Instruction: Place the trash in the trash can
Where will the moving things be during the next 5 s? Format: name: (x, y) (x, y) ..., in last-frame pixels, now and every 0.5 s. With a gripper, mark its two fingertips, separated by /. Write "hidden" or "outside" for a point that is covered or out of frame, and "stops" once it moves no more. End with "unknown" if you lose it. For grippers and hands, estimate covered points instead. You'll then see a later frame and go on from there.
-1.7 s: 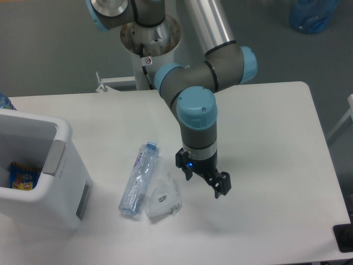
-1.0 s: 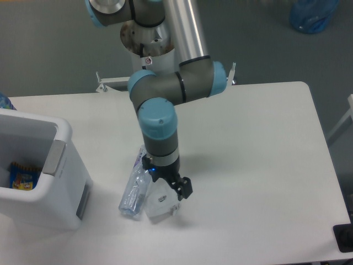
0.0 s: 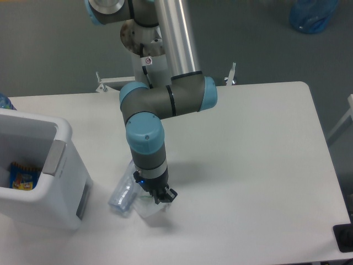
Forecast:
crumpled white wrapper: (151, 203) (132, 208) (81, 198) (53, 188) (33, 179) (27, 177) (30, 179) stops
gripper: (159, 202)/(159, 202) (151, 205)/(151, 205) (112, 190)/(112, 190) (30, 165)/(30, 165) (25, 171)/outside (43, 174)/(6, 147) (120, 206)/(79, 186) (172, 215)/(135, 203) (169, 208)/(138, 196) (152, 213)/(123, 199) (146, 215)/(118, 201)

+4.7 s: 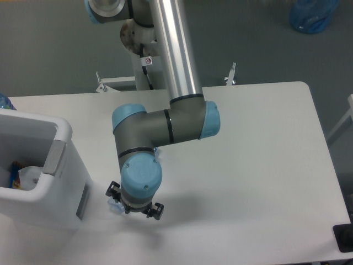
clear plastic bottle: (134, 178) (134, 178) (134, 178) (134, 178) (134, 178) (135, 179) (137, 179) (137, 186) (101, 178) (72, 170) (49, 161)
gripper: (148, 215)/(120, 201) (145, 215)/(118, 201) (142, 216)/(115, 201) (138, 216)/(111, 201) (135, 212)/(109, 197) (132, 210)/(117, 201) (129, 210)/(118, 204) (141, 215)/(128, 208) (123, 214)/(105, 204) (36, 177)/(15, 160) outside

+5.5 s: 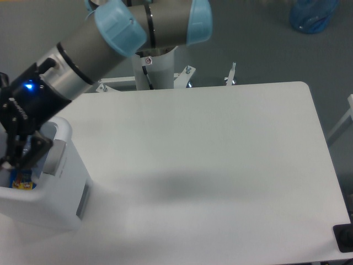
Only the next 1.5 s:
clear plastic bottle: (27, 151) (39, 161) (36, 161) (33, 162)
gripper: outside (99, 186)/(61, 151) (165, 196)/(130, 171) (209, 204)/(174, 188)

